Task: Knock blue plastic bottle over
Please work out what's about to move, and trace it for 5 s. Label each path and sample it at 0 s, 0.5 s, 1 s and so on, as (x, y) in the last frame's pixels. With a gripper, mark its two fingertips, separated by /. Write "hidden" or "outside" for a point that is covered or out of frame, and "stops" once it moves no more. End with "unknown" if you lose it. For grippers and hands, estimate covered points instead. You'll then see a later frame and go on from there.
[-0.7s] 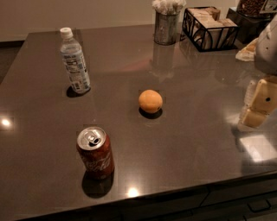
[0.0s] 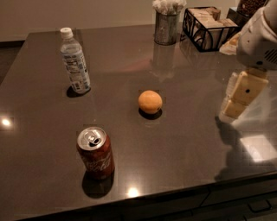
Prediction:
clear plastic water bottle: (75, 63) (75, 63) (75, 63) (75, 63) (75, 63) (75, 63) (74, 63) (77, 61) (87, 53) (101, 47) (113, 52)
robot gripper: (224, 120)/(232, 78) (179, 104)/(188, 67) (142, 93)/(156, 59) (111, 86)/(131, 54) (86, 79)/(108, 52) (63, 75)/(88, 49) (57, 71)/(77, 52) (60, 65)/(74, 52) (74, 59)/(85, 48) (91, 57)/(99, 47) (106, 65)/(111, 53)

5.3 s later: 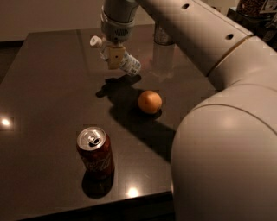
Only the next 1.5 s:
clear plastic water bottle: (118, 57) (120, 65) (120, 70) (120, 73)
robot gripper: (113, 70)/(116, 58) (117, 79)/(119, 67) (117, 86)/(118, 73) (117, 90)/(118, 76)

